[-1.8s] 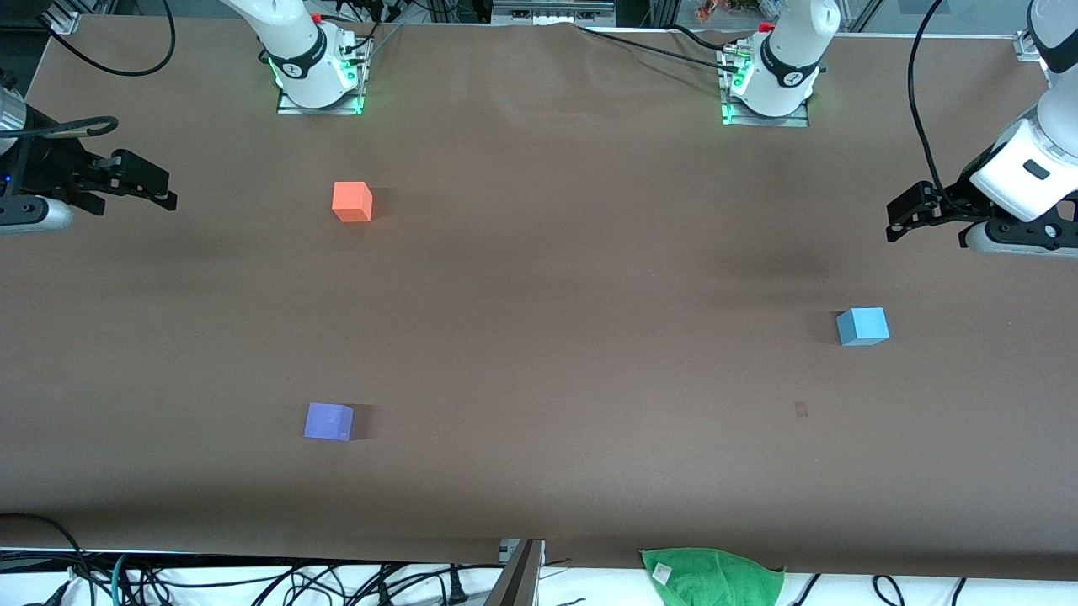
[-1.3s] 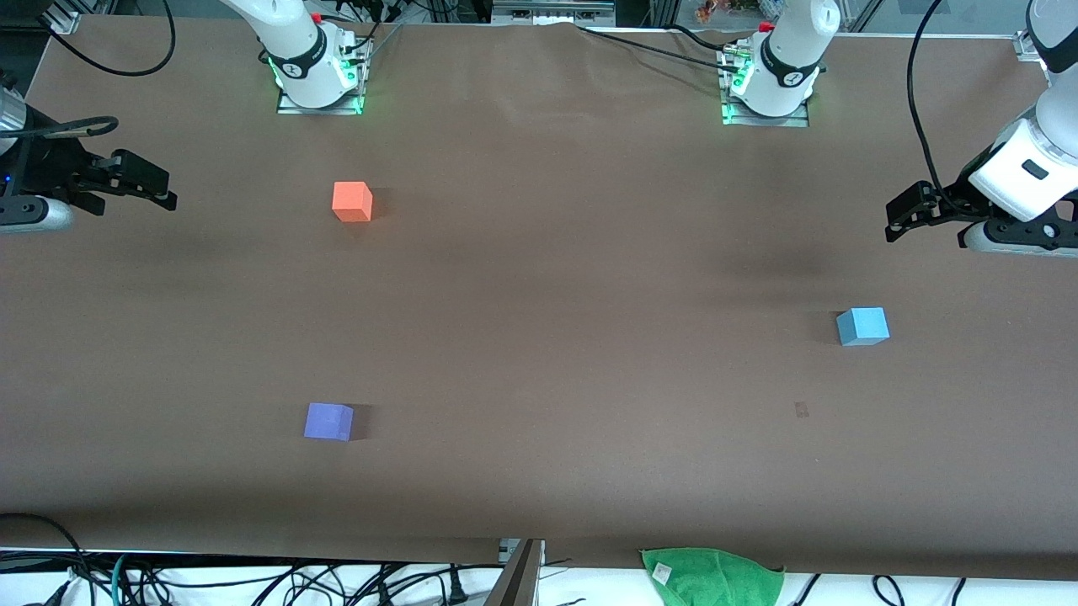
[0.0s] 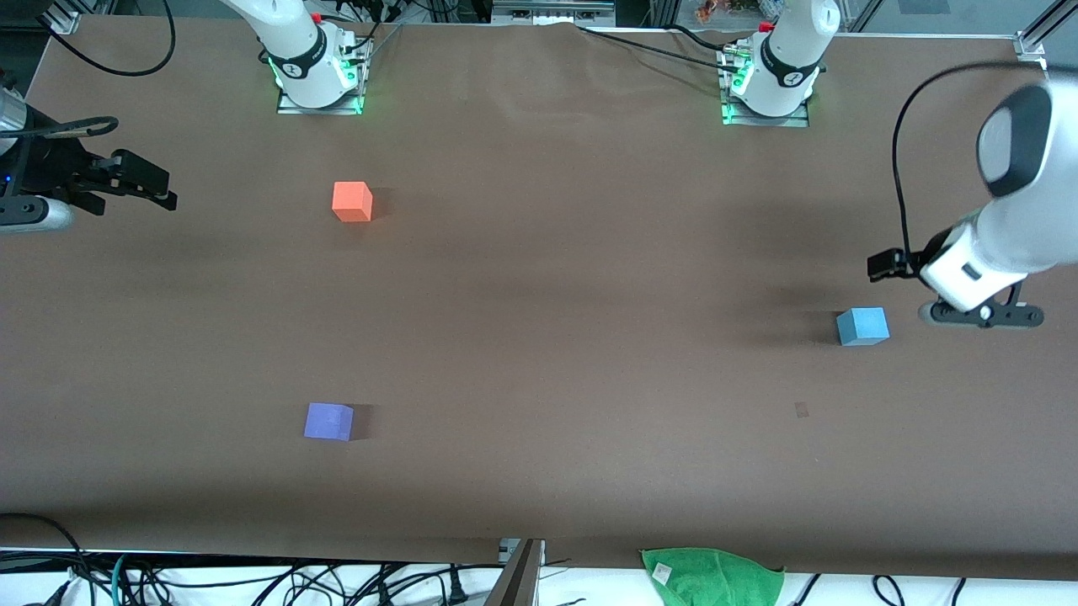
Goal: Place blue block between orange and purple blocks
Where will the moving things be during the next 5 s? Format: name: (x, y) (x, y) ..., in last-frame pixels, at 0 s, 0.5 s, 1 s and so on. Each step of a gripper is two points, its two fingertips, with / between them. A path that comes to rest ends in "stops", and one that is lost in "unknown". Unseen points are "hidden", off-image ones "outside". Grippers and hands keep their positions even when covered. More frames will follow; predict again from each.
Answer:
light blue block: (862, 327) (862, 327) (862, 327) (862, 327) (863, 327) (867, 327) (830, 311) (686, 285) hidden hidden hidden
robot's left gripper: (875, 274)/(935, 277) (892, 315)/(944, 315) (857, 332)/(903, 332) (848, 328)/(892, 329) (842, 325)/(878, 326) (849, 326)/(876, 326) (822, 306)/(853, 311) (672, 281)/(704, 285) (589, 283)/(618, 284) (585, 293)/(618, 295) (589, 296)/(635, 297)
robot's right gripper: (106, 208)/(171, 204) (105, 208)/(171, 204) (105, 208)/(171, 204) (102, 208)/(168, 204) (101, 208)/(167, 204) (101, 208)/(167, 204) (101, 208)/(166, 205) (99, 210)/(165, 207) (99, 219)/(165, 216) (110, 239)/(174, 237) (119, 246)/(182, 244)

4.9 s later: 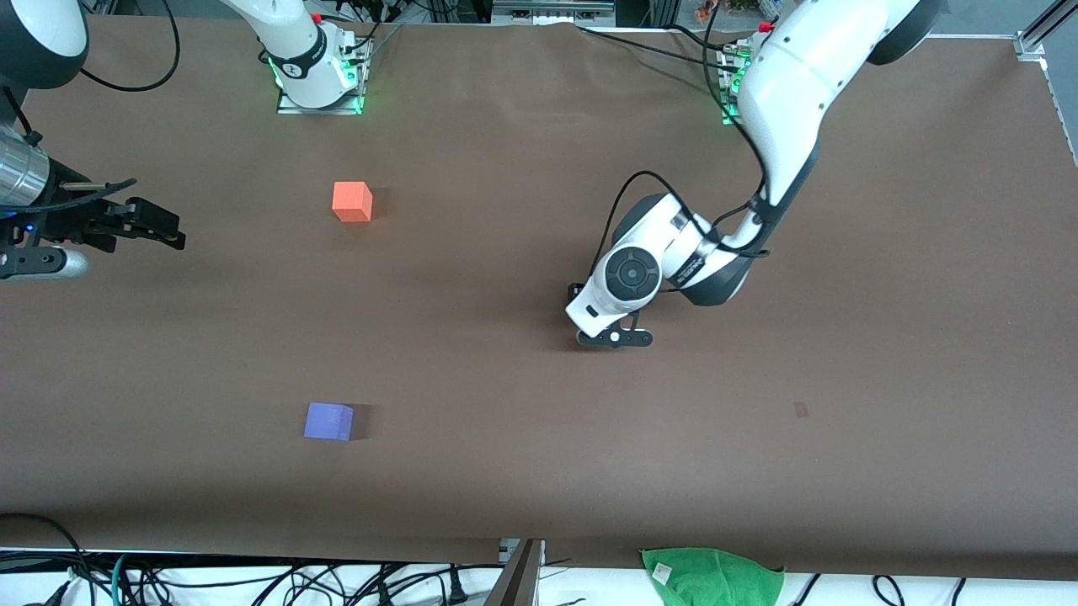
light blue block: hidden hidden (603, 295) (603, 295) (603, 295) (603, 295) (603, 295) (603, 295) (594, 302) (536, 319) (407, 323)
robot's left gripper: (585, 295)/(629, 297) (659, 312)/(712, 311) (779, 336)/(837, 336) (831, 265)/(897, 261) (849, 261)/(912, 256) (854, 229)/(917, 223) (849, 231)/(912, 226) (849, 231)/(912, 226) (847, 230)/(910, 225) (841, 229)/(904, 225) (829, 227)/(893, 224)
robot's right gripper: (117, 245)/(180, 243) (160, 271)/(218, 270) (210, 281)/(263, 281) (367, 282)/(419, 290) (518, 284)/(563, 297) (570, 286)/(613, 300) (580, 285)/(622, 296) (587, 288)/(628, 297) (588, 300)/(617, 306) (527, 321)/(558, 325) (383, 338)/(415, 336)

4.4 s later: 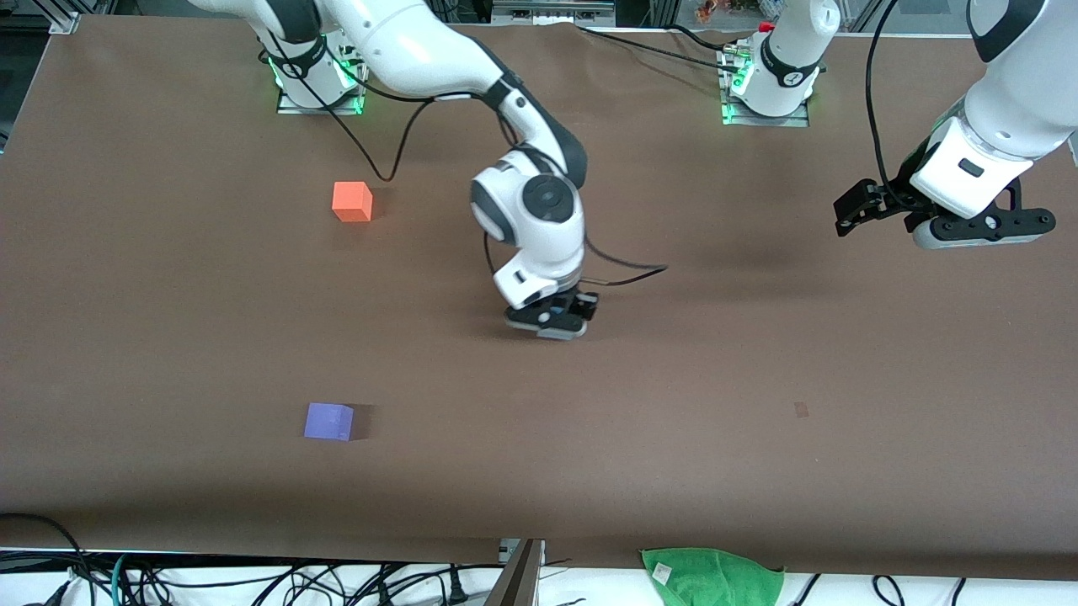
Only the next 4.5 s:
light blue block: (558, 318) (428, 322) (344, 319) (335, 307) (342, 305) stops
robot's right gripper: (542, 318)/(572, 323) (407, 341)/(439, 340) (314, 315)/(344, 311) (318, 308)/(346, 307) (327, 307)/(353, 308) (328, 306)/(355, 308) (316, 312)/(357, 314) (266, 302)/(312, 300) (187, 247)/(244, 241) (131, 240)/(194, 232)

